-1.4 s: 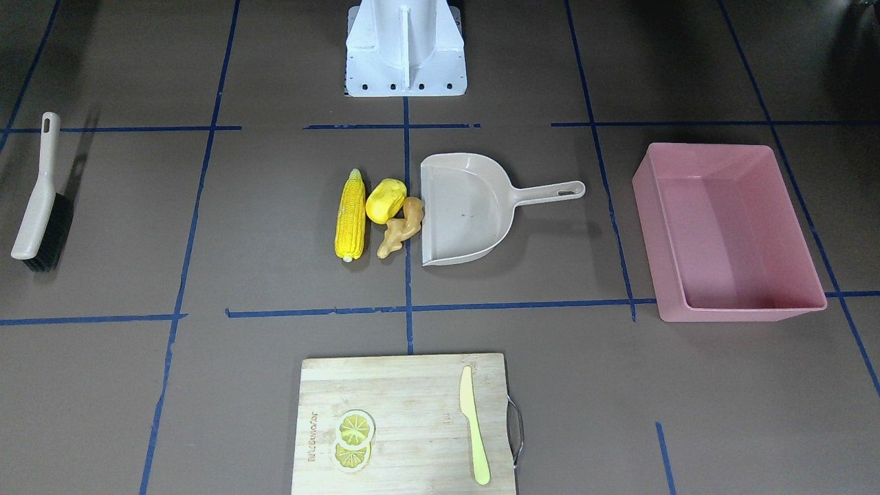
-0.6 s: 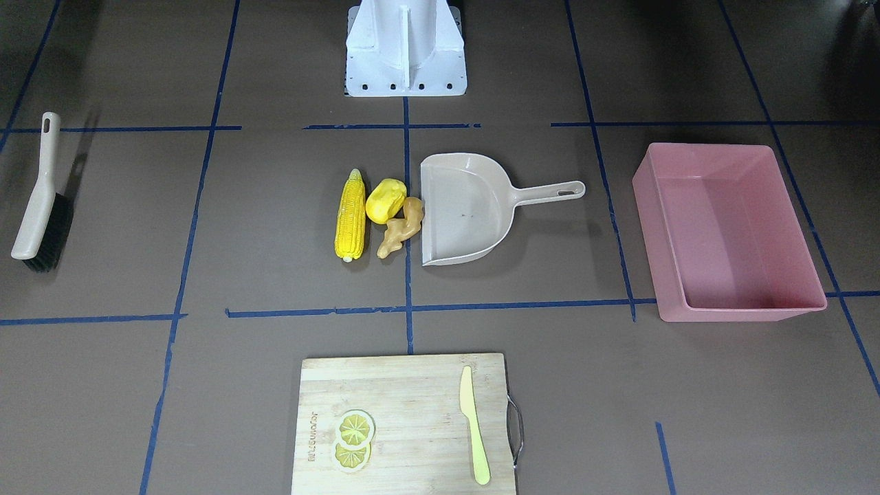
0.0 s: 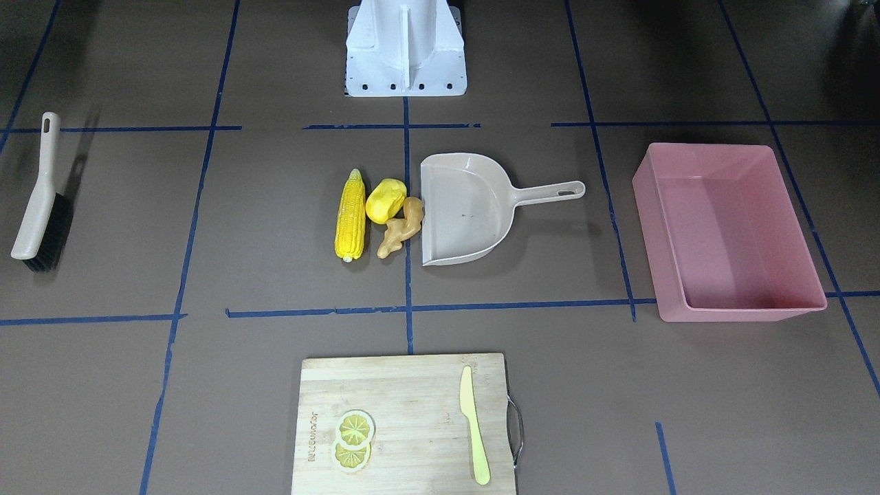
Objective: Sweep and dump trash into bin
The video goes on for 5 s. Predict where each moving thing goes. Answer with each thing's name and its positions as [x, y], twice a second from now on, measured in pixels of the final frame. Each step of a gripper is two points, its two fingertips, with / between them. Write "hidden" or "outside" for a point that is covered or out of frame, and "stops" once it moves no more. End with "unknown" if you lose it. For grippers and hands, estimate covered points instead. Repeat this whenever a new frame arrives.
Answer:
white brush with black bristles: [41, 210] [41, 210] [41, 210] [47, 211] [59, 211] [84, 214] [152, 224] [220, 234] [247, 233] [256, 228] [266, 223]
robot's left gripper: outside outside/[879, 189] outside/[876, 188] outside/[872, 188] [860, 221]/[809, 198] [710, 223]/[667, 184] [562, 190]/[538, 145] [556, 214]/[545, 171] [551, 227]/[544, 185] [543, 223]/[538, 184] [540, 216]/[538, 200]
robot's right gripper: outside outside [51, 159]/[5, 160] [82, 159]/[36, 160] [87, 155]/[59, 156] [110, 152]/[97, 155] [167, 164]/[154, 168] [243, 164]/[229, 168] [271, 157]/[258, 160] [277, 157]/[263, 159] [284, 151]/[271, 154]

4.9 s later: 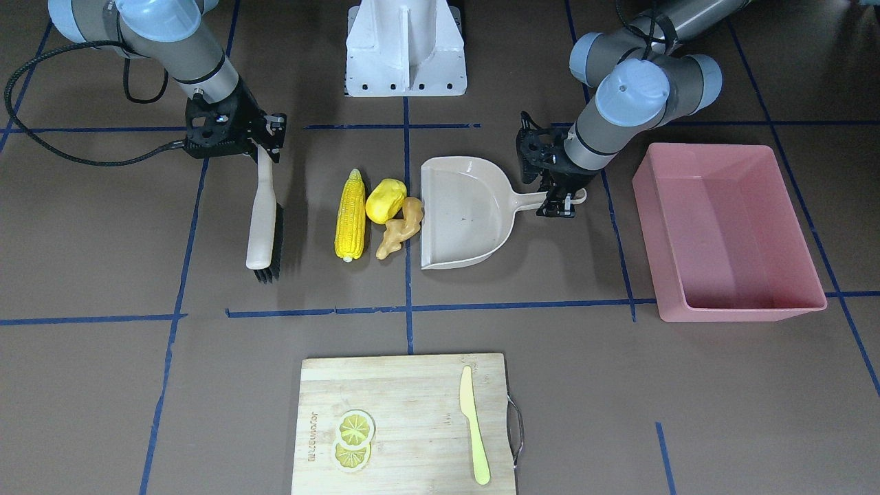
white brush with black bristles: [264, 224] [278, 216] [292, 207] [307, 199] [317, 195] [328, 192] [331, 190] [274, 190] [216, 191] [132, 185] [44, 179]
white dustpan: [473, 210] [469, 218] [465, 226] [461, 234] [437, 229] [410, 222] [387, 216] [388, 222] [390, 227] [491, 231] [608, 234]
yellow corn cob: [351, 217] [351, 217] [351, 217] [351, 217] [359, 215] [367, 213] [376, 211] [381, 217] [386, 223] [486, 227] [602, 230]
yellow lemon-like toy: [386, 201] [386, 201] [386, 201] [386, 201] [390, 199] [393, 196] [397, 194] [402, 200] [408, 205] [506, 207] [619, 209]
tan ginger root: [401, 228] [397, 231] [392, 234] [387, 238] [388, 241] [389, 243] [391, 247] [401, 251] [410, 256] [513, 263] [633, 271]
robot's left gripper: [540, 215]/[538, 198] [542, 225]/[540, 210] [542, 229]/[539, 214] [531, 229]/[528, 215] [516, 224]/[513, 210] [478, 210]/[475, 196] [455, 213]/[452, 199] [449, 212]/[445, 198] [465, 214]/[459, 201] [540, 227]/[531, 211] [682, 228]/[671, 211]
robot's right gripper: [282, 153]/[268, 155] [294, 142]/[281, 144] [305, 135]/[292, 137] [321, 128]/[308, 129] [337, 119]/[324, 120] [349, 120]/[336, 121] [356, 119]/[344, 121] [345, 123]/[332, 124] [276, 120]/[261, 119] [170, 119]/[155, 118] [85, 117]/[67, 116]

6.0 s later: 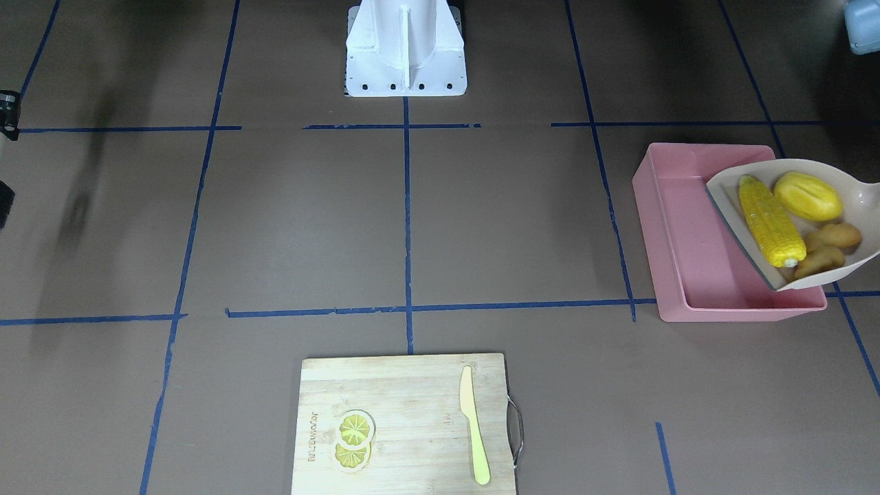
white brush with black bristles: [1, 193] [1, 193] [3, 195] [4, 198] [5, 204] [5, 210] [6, 217] [8, 228] stops
white dustpan: [803, 220] [850, 229] [855, 227] [835, 223] [728, 214] [622, 206] [523, 198] [485, 194] [469, 194] [465, 197] [468, 202]
yellow corn cob: [770, 221] [757, 230] [718, 215] [683, 201] stops
yellow lemon-like toy: [808, 197] [834, 199] [774, 212] [714, 224] [711, 225] stops
tan ginger root: [825, 250] [826, 240] [772, 249] [722, 257] stops
robot's left gripper: outside outside outside outside outside/[870, 185] [707, 205]/[700, 188] [597, 196]/[593, 180] [547, 186]/[544, 171] [539, 185]/[536, 171] [533, 196]/[531, 182] [543, 206]/[540, 186]
robot's right gripper: [26, 141]/[9, 141] [27, 141]/[9, 142] [34, 138]/[17, 139] [38, 136]/[21, 137] [38, 137]/[21, 137] [39, 142]/[22, 143] [41, 159]/[25, 160] [44, 168]/[29, 170] stops

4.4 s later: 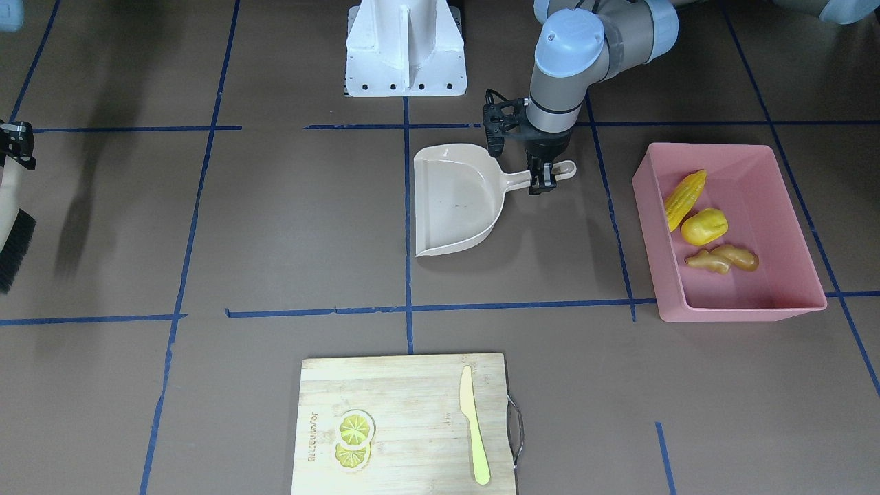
white brush with black bristles: [8, 231] [8, 231] [8, 231] [9, 229] [11, 226] [19, 223] [30, 219] [39, 216] stops
robot's left gripper: [533, 193]/[531, 179] [539, 202]/[536, 188] [566, 210]/[561, 173] [666, 196]/[646, 158] [775, 187]/[735, 149] [789, 186]/[746, 148] [790, 186]/[746, 147] [796, 186]/[751, 148] [846, 179]/[791, 144] outside/[847, 147] outside/[872, 157]
robot's right gripper: [45, 169]/[29, 171] [45, 169]/[29, 171] [45, 169]/[29, 171] [45, 169]/[29, 170] [43, 164]/[27, 165] [54, 161]/[39, 163] [60, 158]/[45, 160] [69, 153]/[44, 157] [20, 152]/outside outside outside

